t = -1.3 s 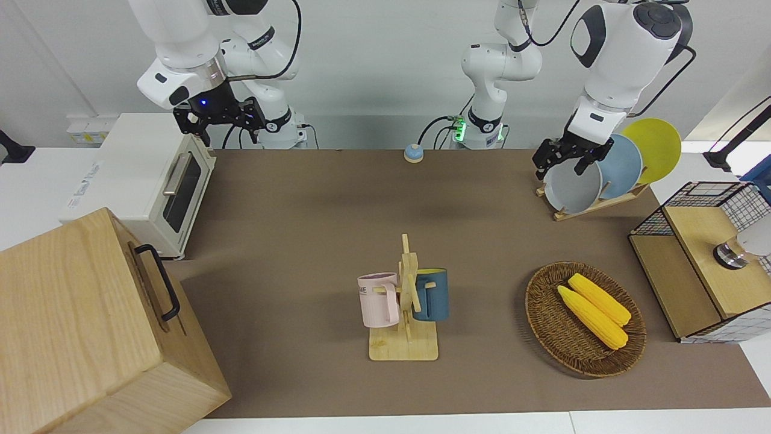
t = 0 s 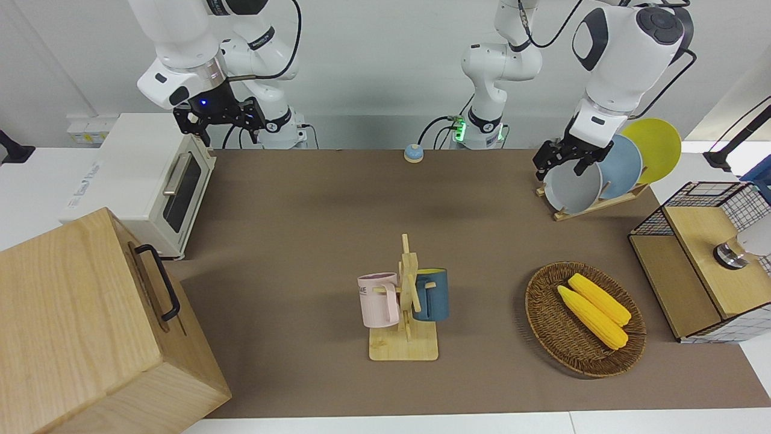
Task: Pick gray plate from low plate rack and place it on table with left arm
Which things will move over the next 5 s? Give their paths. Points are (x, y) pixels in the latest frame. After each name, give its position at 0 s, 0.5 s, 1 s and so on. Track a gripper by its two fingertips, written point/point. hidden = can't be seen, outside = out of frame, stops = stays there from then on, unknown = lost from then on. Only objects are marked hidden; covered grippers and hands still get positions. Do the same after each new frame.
gray plate: (572, 182) (572, 182) (572, 182) (572, 182) (572, 182) (573, 181) (574, 180) (586, 172) (605, 151) (605, 138) (552, 159)
robot's left gripper: (540, 178)/(575, 173) (566, 179)/(603, 172) (602, 167)/(638, 163) (583, 167)/(616, 164) (577, 168)/(607, 165) (579, 171)/(593, 169) (583, 171)/(586, 170) (594, 163)/(598, 163) (617, 138)/(620, 137) (618, 125)/(622, 124) (573, 146)/(576, 146)

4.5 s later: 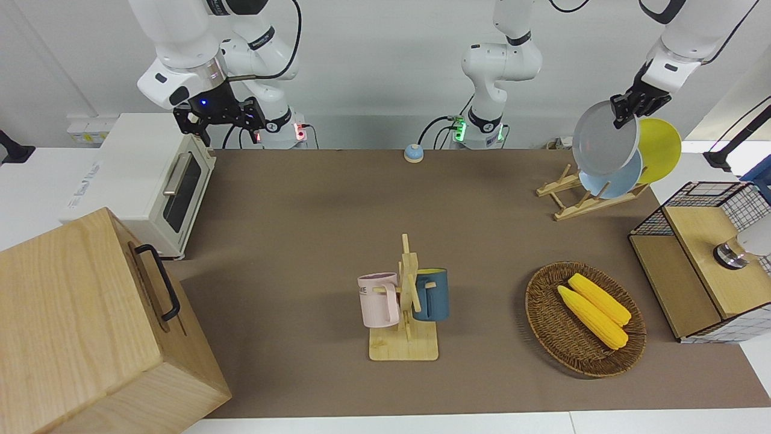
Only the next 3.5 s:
gray plate: (605, 137) (549, 160) (513, 181) (496, 198) (493, 204) (494, 207) (498, 212) (500, 217)
robot's left gripper: (617, 125)/(621, 125) (567, 148)/(570, 148) (520, 173)/(523, 173) (507, 191)/(510, 191) (505, 195)/(508, 195) (498, 196)/(516, 195) (509, 195)/(538, 194) (532, 187)/(565, 186)

